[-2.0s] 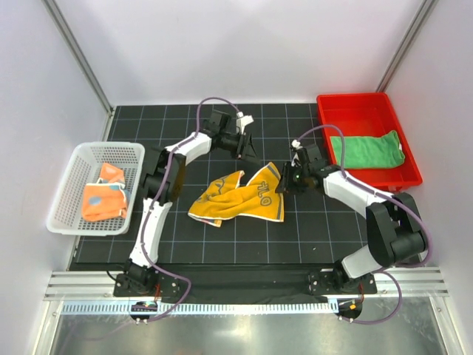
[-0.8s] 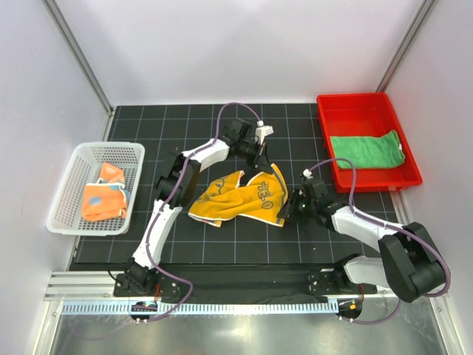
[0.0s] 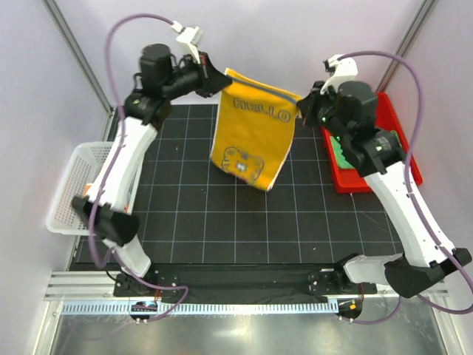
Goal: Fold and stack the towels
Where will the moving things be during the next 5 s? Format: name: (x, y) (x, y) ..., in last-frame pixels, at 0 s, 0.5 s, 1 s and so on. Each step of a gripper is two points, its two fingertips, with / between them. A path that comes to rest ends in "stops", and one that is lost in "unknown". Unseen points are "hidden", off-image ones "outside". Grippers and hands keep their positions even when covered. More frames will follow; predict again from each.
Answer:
yellow and blue towel: (253, 129) (254, 155) (259, 178) (249, 161) (248, 152) (247, 165) (247, 169) (247, 170) (248, 170) (247, 172) (245, 176)
robot's left gripper: (232, 80)/(232, 80) (234, 129)/(234, 129) (231, 116)/(231, 116) (230, 96)/(230, 96) (228, 108)/(228, 108) (222, 142)/(222, 142) (220, 159)/(220, 159) (212, 165)/(218, 165) (215, 157)/(222, 156) (219, 165)/(225, 164) (207, 179)/(213, 177)
robot's right gripper: (301, 103)/(301, 103) (317, 138)/(317, 138) (304, 119)/(304, 119) (287, 104)/(287, 104) (283, 110)/(283, 110) (279, 148)/(279, 148) (277, 168)/(277, 168) (274, 185)/(280, 181) (269, 167)/(274, 167) (257, 172)/(261, 172) (252, 189)/(256, 189)

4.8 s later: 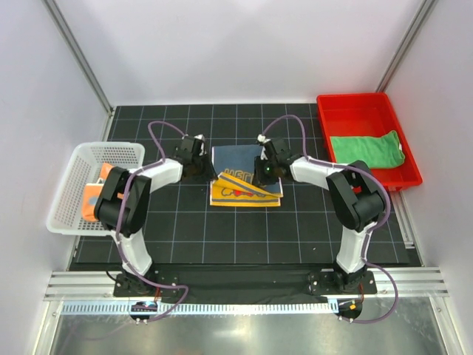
robot's left gripper: (212, 179)/(217, 177) (205, 177)/(213, 175) (205, 194)/(215, 190) (211, 199)/(219, 195) (212, 197)/(220, 194) (213, 197)/(220, 195) (215, 198)/(215, 198) (215, 197)/(215, 197) (213, 185)/(213, 185) (210, 193)/(217, 191) (210, 201)/(220, 198)
robot's right gripper: (253, 185)/(257, 184) (246, 192)/(251, 191) (244, 202)/(251, 201) (275, 188)/(283, 191) (283, 197)/(289, 201) (282, 196)/(287, 200) (282, 196)/(287, 200) (282, 198)/(285, 200) (281, 189)/(281, 189) (279, 187)/(279, 187) (273, 173)/(273, 173)

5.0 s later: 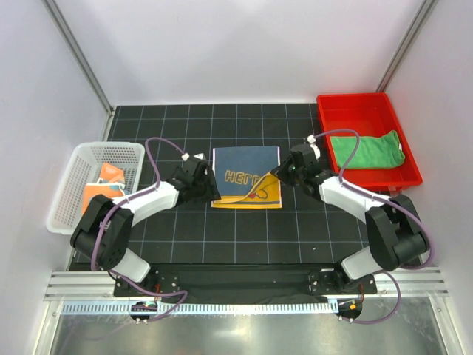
yellow and blue towel: (247, 177) (247, 177) (247, 177) (247, 177) (246, 178) (245, 181) (245, 182) (246, 185) (246, 186) stops
robot's left gripper: (209, 200)/(220, 197) (212, 203)/(222, 199) (214, 200)/(223, 197) (219, 196)/(219, 196) (212, 184)/(212, 184) (211, 207)/(211, 207) (213, 204)/(213, 204) (214, 213)/(214, 213) (215, 202)/(215, 202) (213, 218)/(213, 218) (214, 217)/(214, 217)
robot's right gripper: (273, 172)/(273, 172) (273, 168)/(273, 168) (273, 167)/(273, 167) (274, 167)/(274, 167) (274, 177)/(274, 177) (281, 201)/(281, 201) (283, 200)/(283, 200) (283, 208)/(283, 208) (284, 198)/(284, 198) (284, 213)/(284, 213) (284, 211)/(284, 211)

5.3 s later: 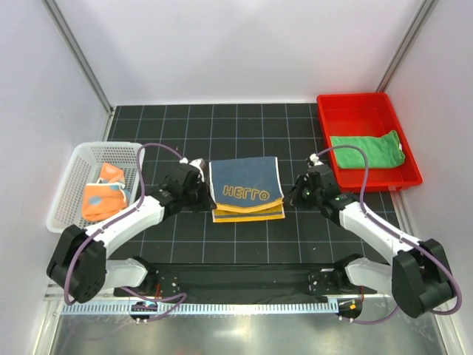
robot's left gripper: (215, 207)/(215, 207) (213, 224)/(213, 224) (211, 223)/(211, 223) (209, 224)/(211, 224) (211, 170)/(222, 169) (211, 170)/(219, 173) (212, 165)/(219, 168) (215, 167)/(219, 169) (211, 168)/(215, 170) (213, 168)/(213, 168) (212, 154)/(212, 154)
robot's right gripper: (284, 200)/(284, 200) (285, 218)/(285, 218) (283, 219)/(283, 219) (280, 220)/(285, 222) (262, 165)/(274, 165) (267, 161)/(276, 159) (273, 168)/(279, 166) (272, 166)/(276, 166) (271, 167)/(273, 167) (273, 167)/(273, 167) (278, 155)/(278, 155)

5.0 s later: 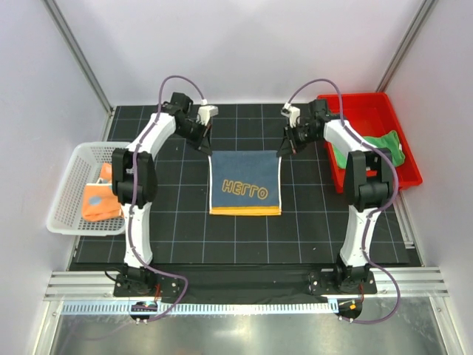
yellow and blue towel: (245, 183) (246, 188) (246, 193) (245, 196) (246, 198) stops
robot's left gripper: (212, 154)/(212, 154) (212, 166)/(212, 166) (213, 180)/(213, 180) (212, 188)/(212, 188) (212, 197)/(212, 197) (212, 205)/(212, 205) (206, 202)/(213, 205) (215, 206)/(222, 206) (212, 192)/(221, 192) (209, 200)/(219, 200) (216, 194)/(226, 194)
robot's right gripper: (278, 155)/(278, 155) (279, 169)/(280, 169) (280, 180)/(281, 180) (278, 185)/(279, 185) (281, 196)/(282, 196) (280, 202)/(282, 202) (273, 211)/(282, 211) (269, 202)/(275, 203) (268, 203)/(273, 204) (264, 206)/(270, 207) (273, 190)/(289, 194)

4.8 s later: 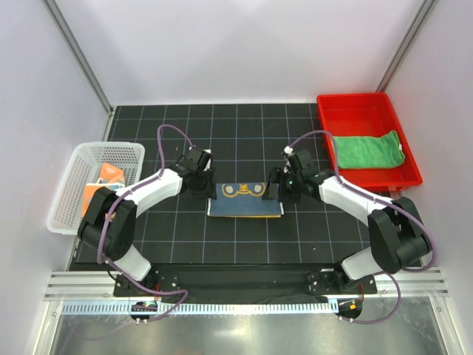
yellow and blue towel: (245, 200) (245, 200) (245, 201) (247, 201) (261, 189) (297, 163) (330, 155) (347, 148) (355, 145) (358, 148) (360, 147)
robot's left gripper: (206, 198)/(216, 197) (215, 204)/(224, 203) (212, 209)/(221, 208) (213, 209)/(221, 208) (199, 168)/(212, 168) (184, 169)/(199, 170) (184, 171)/(199, 172) (185, 173)/(200, 174) stops
robot's right gripper: (264, 197)/(279, 200) (271, 198)/(284, 201) (268, 201)/(275, 202) (272, 204)/(274, 204) (285, 188)/(286, 188) (319, 153)/(321, 153) (356, 149)/(357, 149) (375, 141)/(376, 141) (383, 140)/(385, 140) (377, 145)/(378, 145) (381, 144)/(383, 144)

